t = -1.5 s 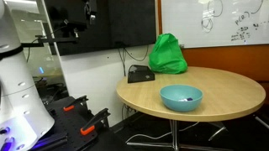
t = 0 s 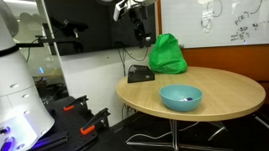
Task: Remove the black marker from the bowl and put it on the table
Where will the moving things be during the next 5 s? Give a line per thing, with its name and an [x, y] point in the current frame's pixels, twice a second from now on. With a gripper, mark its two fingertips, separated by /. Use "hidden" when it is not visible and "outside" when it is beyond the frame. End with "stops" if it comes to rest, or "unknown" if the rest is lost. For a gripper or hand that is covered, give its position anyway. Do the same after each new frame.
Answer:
white marker with dark cap: [182, 101] [182, 101] [182, 101] [182, 101] [182, 101] [184, 99] [186, 96] [167, 83] [148, 73] [145, 86] [146, 92]
gripper: [149, 47]/[142, 48] [151, 47]/[144, 48] [173, 61]/[165, 59] [180, 87]/[171, 82] [188, 97]/[178, 91] [185, 106]/[179, 102] [189, 99]/[187, 98] [184, 69]/[181, 69] [152, 74]/[150, 73] [147, 87]/[145, 86] [153, 81]/[149, 79]

